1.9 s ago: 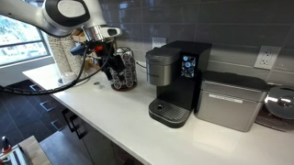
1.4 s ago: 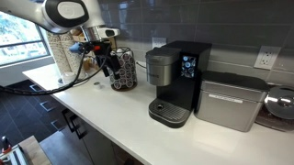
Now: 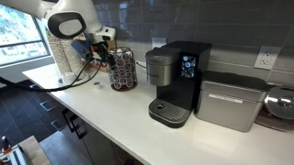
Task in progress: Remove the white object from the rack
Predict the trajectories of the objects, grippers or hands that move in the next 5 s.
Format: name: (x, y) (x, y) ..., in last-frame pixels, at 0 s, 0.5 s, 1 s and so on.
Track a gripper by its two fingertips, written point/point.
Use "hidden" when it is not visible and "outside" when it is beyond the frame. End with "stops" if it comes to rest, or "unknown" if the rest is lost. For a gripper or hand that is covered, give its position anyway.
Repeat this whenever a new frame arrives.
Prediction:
gripper: (113, 69)/(105, 62) (113, 69)/(105, 62) (113, 67)/(106, 57) (112, 65)/(105, 54) (111, 66)/(105, 53) (113, 66)/(107, 53) (116, 66)/(110, 53) (116, 66)/(112, 54) (117, 65)/(113, 54) stops

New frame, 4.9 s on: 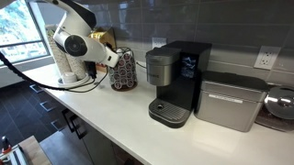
gripper: (117, 63)/(114, 53) (117, 63)/(114, 53) (119, 64)/(116, 54) (119, 65)/(117, 55) (119, 64)/(117, 54) (119, 64)/(117, 54) (120, 63)/(118, 55) (120, 63)/(119, 55) stops

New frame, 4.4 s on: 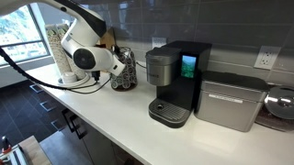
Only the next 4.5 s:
white coffee pod: (121, 56) hidden hidden hidden hidden (111, 85) (109, 91) (108, 97) (108, 101) (108, 103)
gripper: (122, 63)/(120, 55) (121, 63)/(120, 55) (122, 65)/(121, 57) (120, 70)/(119, 62) (116, 78)/(115, 71) (113, 88)/(111, 82) (110, 93)/(107, 88) (109, 97)/(106, 93) (109, 99)/(105, 94) (112, 91)/(106, 84)

